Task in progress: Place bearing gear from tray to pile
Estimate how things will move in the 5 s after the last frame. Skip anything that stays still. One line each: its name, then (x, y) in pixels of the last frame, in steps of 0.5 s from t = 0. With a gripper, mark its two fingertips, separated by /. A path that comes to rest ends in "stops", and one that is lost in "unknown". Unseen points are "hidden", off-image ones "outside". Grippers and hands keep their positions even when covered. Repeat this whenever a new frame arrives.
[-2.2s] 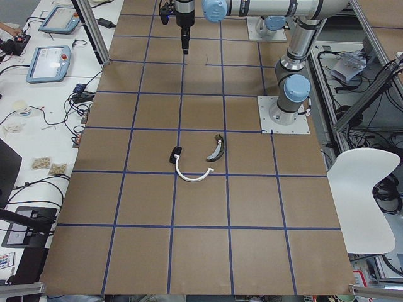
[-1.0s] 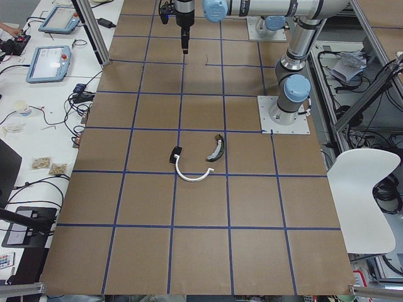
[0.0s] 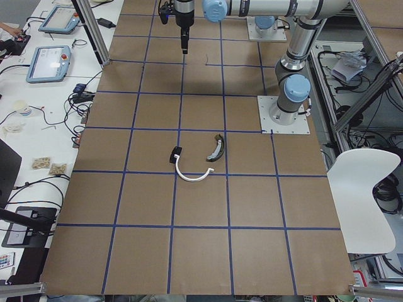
robot's right gripper: outside outside outside outside outside outside outside outside outside outside (192, 3)/(191, 1)

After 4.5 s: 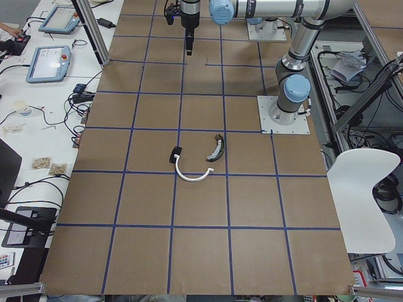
robot's left gripper: (190, 56)/(190, 44) (190, 56)/(190, 44) (190, 58)/(191, 45) (189, 58)/(190, 46) (181, 60)/(181, 47) (173, 59)/(174, 47) (165, 60)/(164, 48) (171, 66)/(166, 56) (172, 71)/(165, 62) (178, 74)/(171, 65) (180, 74)/(175, 68)
robot's right gripper: outside (191, 6)/(190, 4) (181, 40)/(182, 38) (185, 58)/(187, 55) (176, 45)/(179, 39) (173, 15)/(173, 8) outside outside outside outside outside

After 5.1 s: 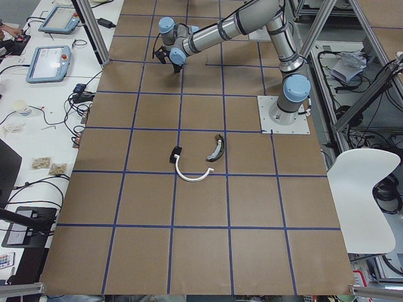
small black bearing gear: (175, 71) (173, 70) (174, 81) (176, 94) (177, 107) (191, 130) (196, 141) (197, 148) stops
robot's left gripper: (179, 73)/(175, 69) (176, 71)/(174, 70) (173, 70)/(172, 69) (172, 82)/(172, 81) (179, 106)/(178, 104) (194, 129)/(193, 127) (204, 148)/(203, 146) (205, 150)/(202, 143) (196, 145)/(193, 131) (182, 125)/(178, 110) (174, 99)/(171, 85)

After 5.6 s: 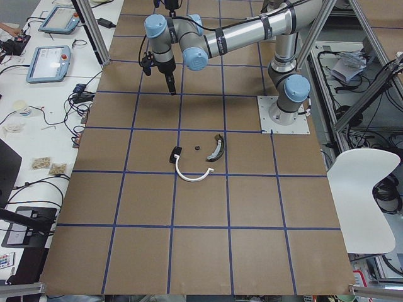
robot's left gripper: (174, 95)/(172, 81) (175, 95)/(172, 81) (175, 95)/(172, 82) (170, 89)/(168, 75) (167, 75)/(167, 62) (170, 68)/(172, 56) (173, 65)/(175, 54) (178, 69)/(180, 59) (179, 72)/(181, 64) (180, 72)/(181, 65) (181, 72)/(182, 68)
robot's right gripper: (175, 35)/(175, 34) (179, 56)/(179, 55) (178, 56)/(178, 53) (174, 30)/(175, 24) outside outside outside stops

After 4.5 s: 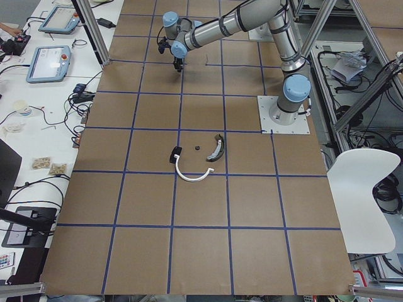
small black bearing gear: (179, 70) (174, 70) (169, 69) (164, 69) (167, 112) (179, 137) (190, 154) (193, 154) stops
robot's left gripper: (180, 72)/(181, 65) (181, 72)/(182, 69) (179, 69)/(179, 66) (166, 71)/(166, 67) (170, 112)/(170, 108) (187, 140)/(186, 136) (195, 152)/(194, 148) (197, 153)/(196, 149) (196, 153)/(196, 149) (196, 156)/(195, 145) (190, 151)/(190, 135)

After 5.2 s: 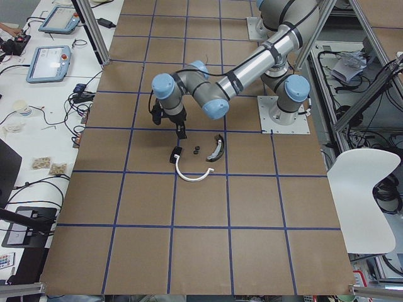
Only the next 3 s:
robot's left gripper: (185, 136)/(184, 120) (176, 79)/(174, 65) (181, 52)/(180, 38) (185, 50)/(186, 37) (186, 52)/(187, 39) (188, 55)/(188, 42) (189, 56)/(188, 43)

